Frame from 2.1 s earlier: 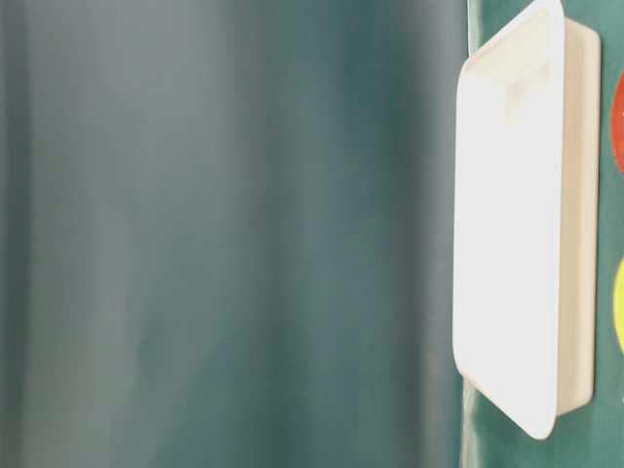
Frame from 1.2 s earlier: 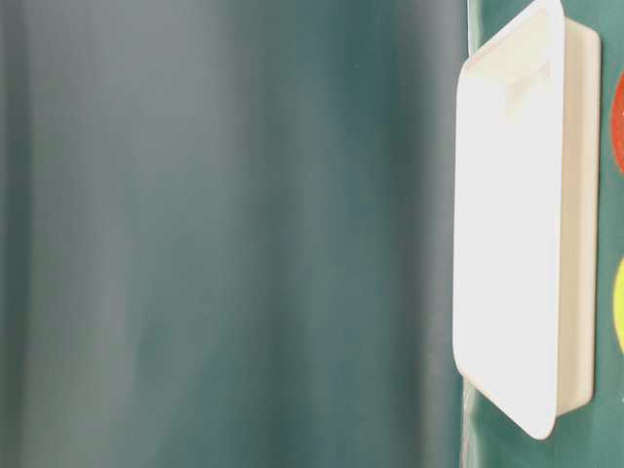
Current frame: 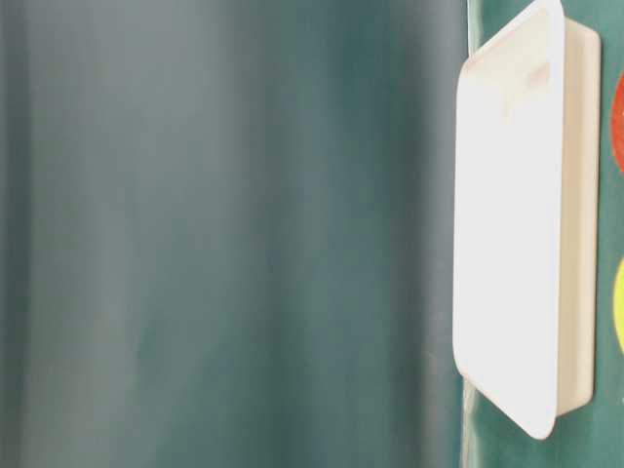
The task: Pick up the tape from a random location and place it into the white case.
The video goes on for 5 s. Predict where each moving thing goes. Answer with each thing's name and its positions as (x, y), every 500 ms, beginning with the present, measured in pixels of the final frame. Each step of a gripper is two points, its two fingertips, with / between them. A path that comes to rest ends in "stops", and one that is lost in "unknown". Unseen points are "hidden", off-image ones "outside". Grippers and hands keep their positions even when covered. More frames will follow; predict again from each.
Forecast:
robot's left gripper: outside outside outside outside (171, 447)/outside (319, 410)/outside (346, 418)/outside (343, 414)/outside (362, 413)/outside (596, 409)/outside outside

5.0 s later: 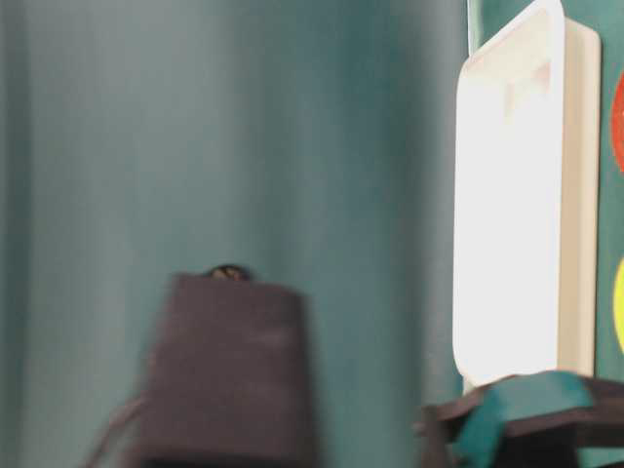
robot's left gripper: outside outside outside outside outside outside outside outside outside (223, 391)/(221, 421) (259, 316)/(260, 322)

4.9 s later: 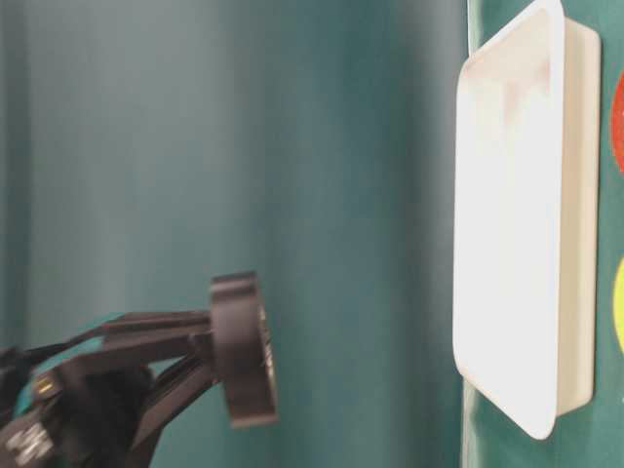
black tape roll: (244, 350) (261, 345) (276, 317) (288, 257) (296, 208) (297, 210) (299, 212) (360, 220) (422, 228) (484, 236) (496, 238)
robot's left gripper: (252, 319)/(253, 327) (270, 325)/(272, 324) (267, 332)/(268, 329) (275, 245)/(276, 241) (287, 208)/(289, 203) (288, 209)/(290, 204) (289, 211)/(292, 207) (374, 224)/(378, 220) (449, 238)/(455, 233) (468, 238)/(474, 233) (463, 239)/(478, 230)

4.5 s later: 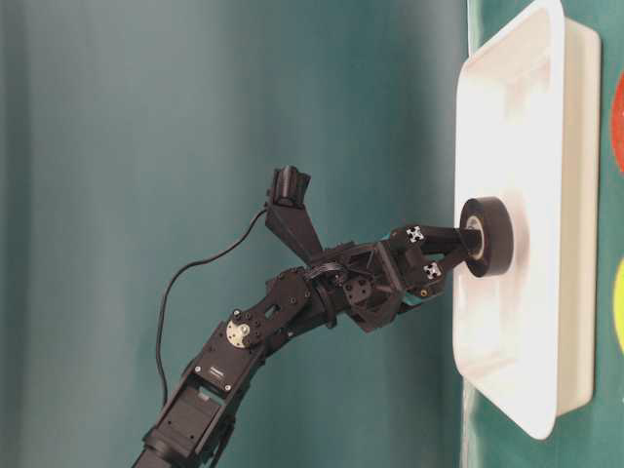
black tape roll: (487, 236) (496, 238) (506, 240) (514, 242) stops
robot's left gripper: (468, 238)/(475, 233) (463, 240)/(480, 229) (449, 237)/(485, 215) (371, 251)/(397, 230) (266, 272)/(280, 256) (282, 252)/(299, 246) (285, 262)/(303, 266) (202, 371)/(207, 391) outside outside outside

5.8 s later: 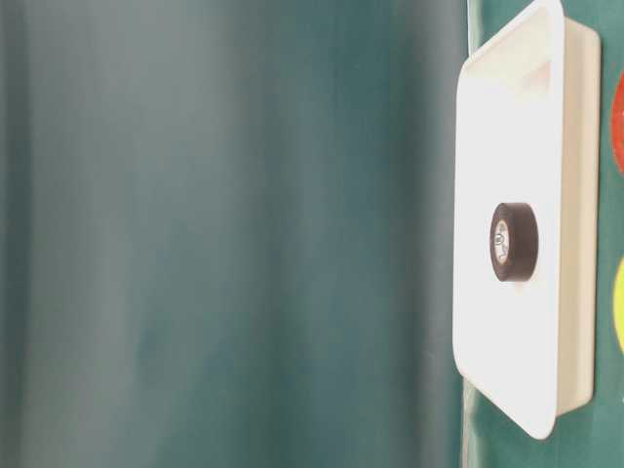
robot's right gripper: outside outside outside outside outside/(373, 13) outside outside/(470, 8) outside/(474, 21) outside/(472, 22) outside/(477, 22) outside

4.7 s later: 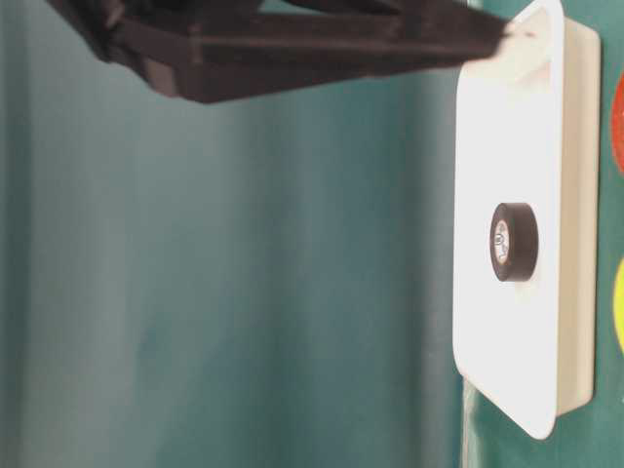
robot's right gripper: outside/(523, 24) outside outside outside outside outside outside outside outside outside outside

